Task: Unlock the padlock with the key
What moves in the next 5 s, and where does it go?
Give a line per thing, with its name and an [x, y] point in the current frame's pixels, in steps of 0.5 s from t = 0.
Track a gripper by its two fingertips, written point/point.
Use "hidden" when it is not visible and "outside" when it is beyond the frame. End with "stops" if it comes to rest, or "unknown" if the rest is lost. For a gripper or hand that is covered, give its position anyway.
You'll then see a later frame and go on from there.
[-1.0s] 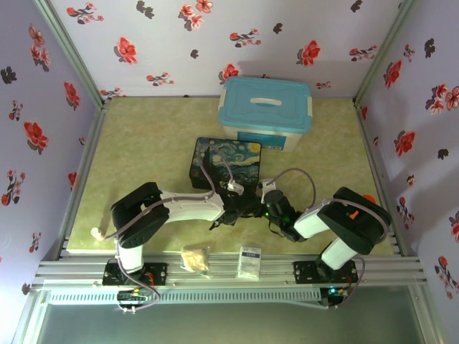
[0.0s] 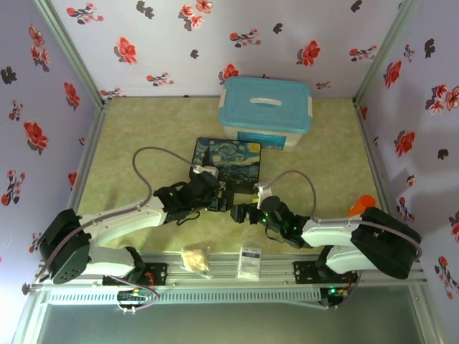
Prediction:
Starry Night tin box: [226, 164] [226, 164] [226, 164] [226, 164] [228, 163] [231, 163] [234, 162] [237, 163] [240, 164] stops
brass padlock: hidden [219, 199] [219, 199] [220, 198] [222, 196] [225, 195] [227, 193] [231, 193] [234, 192] [238, 191] [242, 189]
small metal key: hidden [215, 209] [213, 209] [214, 207] [215, 205] [216, 203] [218, 201] [221, 200] [223, 198] [227, 196] [231, 194]
robot's left gripper: [204, 192]/[229, 196] [197, 193]/[219, 190] [195, 196]/[217, 193] [193, 194]/[214, 191] [187, 190]/[209, 187] [183, 169]/[207, 168] [192, 165]/[207, 166] [198, 168]/[210, 168] [202, 170]/[213, 169] [203, 172]/[215, 172] [205, 163]/[222, 163]
robot's right gripper: [234, 205]/[253, 200] [223, 203]/[234, 201] [215, 199]/[225, 197] [216, 201]/[221, 200] [221, 201]/[222, 201] [223, 197]/[224, 198] [225, 195]/[226, 195] [227, 193]/[228, 194] [232, 193]/[233, 193] [236, 191]/[237, 192] [239, 190]/[240, 191]

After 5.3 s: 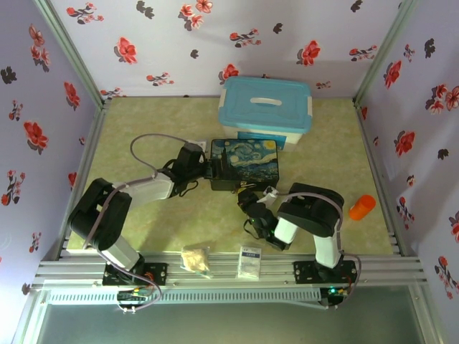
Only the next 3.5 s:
brass padlock: [245, 188] [252, 194] [260, 200] [268, 206] [276, 212] [283, 213] stops
small metal key: [234, 192] [243, 200] [252, 207] [260, 215] [271, 222] [281, 223] stops
robot's left gripper: [207, 164]/[218, 164] [205, 165]/[217, 164] [196, 168]/[212, 168] [192, 166]/[209, 166] [193, 170]/[209, 170] [191, 170]/[208, 170] [145, 158]/[171, 156] [122, 170]/[147, 166]
robot's right gripper: [243, 188]/[244, 189] [251, 186]/[252, 187] [259, 193]/[260, 194] [262, 206]/[263, 207] [274, 214]/[275, 215] [282, 208]/[292, 210] [299, 171]/[325, 177] [316, 164]/[340, 171]

